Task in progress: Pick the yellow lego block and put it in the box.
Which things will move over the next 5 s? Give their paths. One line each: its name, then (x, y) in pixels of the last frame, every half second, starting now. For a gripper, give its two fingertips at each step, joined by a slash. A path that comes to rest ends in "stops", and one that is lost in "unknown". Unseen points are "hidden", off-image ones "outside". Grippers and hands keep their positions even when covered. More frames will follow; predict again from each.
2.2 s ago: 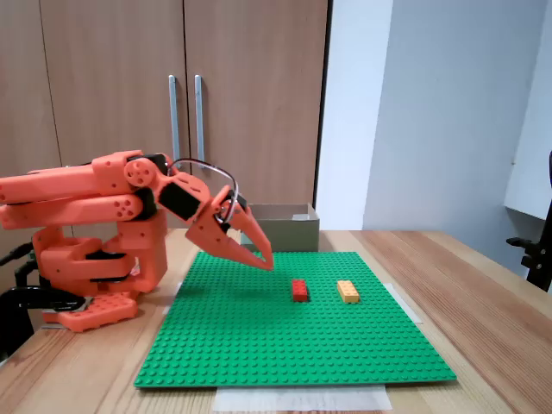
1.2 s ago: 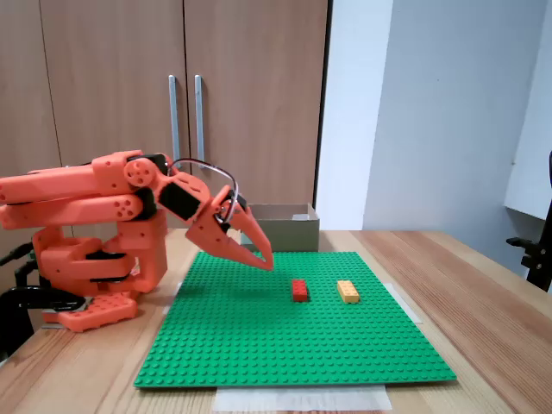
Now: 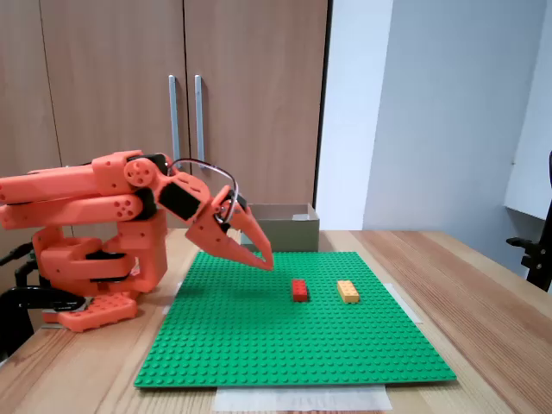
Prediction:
gripper: (264, 284)/(264, 284) (264, 284)/(264, 284) (264, 284)/(264, 284) (264, 284)/(264, 284) (264, 284)/(264, 284) (264, 284)/(264, 284) (265, 286)/(265, 286) (287, 246)/(287, 246) (310, 235)/(311, 234) (332, 241)/(356, 234) (337, 263)/(375, 258)

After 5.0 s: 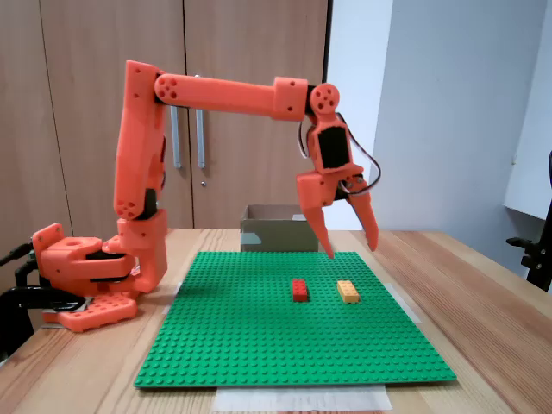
yellow lego block: (348, 292) (348, 292) (348, 292) (347, 292) (345, 292) (336, 292) (347, 235) (311, 175) (285, 151) (275, 162) (285, 185)
gripper: (337, 263)/(375, 258) (336, 288)/(368, 286) (342, 294)/(373, 292) (338, 298)/(368, 296) (337, 301)/(355, 300) (331, 300)/(342, 300) (344, 243)/(355, 240) (307, 175)/(315, 169) (276, 153)/(281, 147) (272, 168)/(276, 163) (282, 194)/(287, 191)

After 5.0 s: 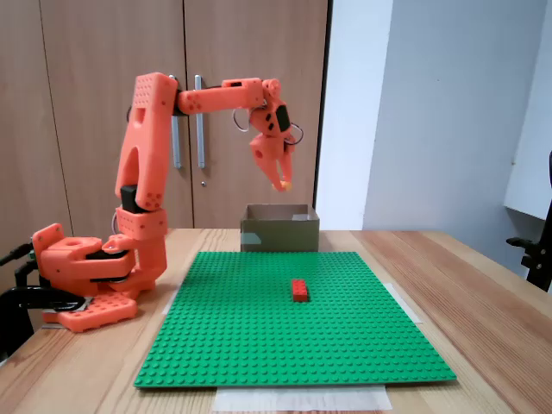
gripper: (282, 194)/(287, 191) (281, 229)/(286, 226) (279, 238)/(284, 236) (279, 240)/(284, 237) (281, 237)/(290, 230) (288, 203)/(291, 200) (301, 171)/(301, 171) (331, 137)/(331, 137) (331, 152)/(331, 152) (307, 200)/(307, 200) (290, 243)/(290, 243)

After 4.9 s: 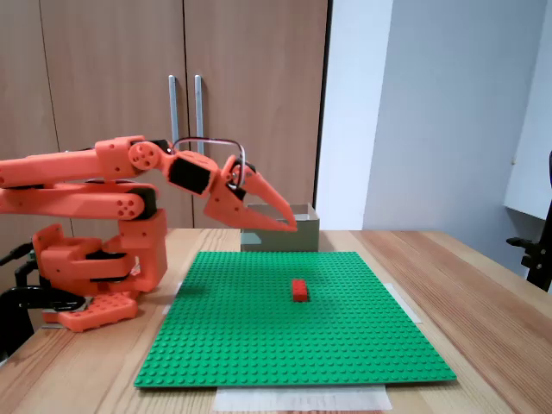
gripper: (295, 232)/(295, 232) (282, 263)/(282, 263) (272, 277)/(272, 277) (269, 279)/(269, 279) (265, 283)/(265, 283) stops

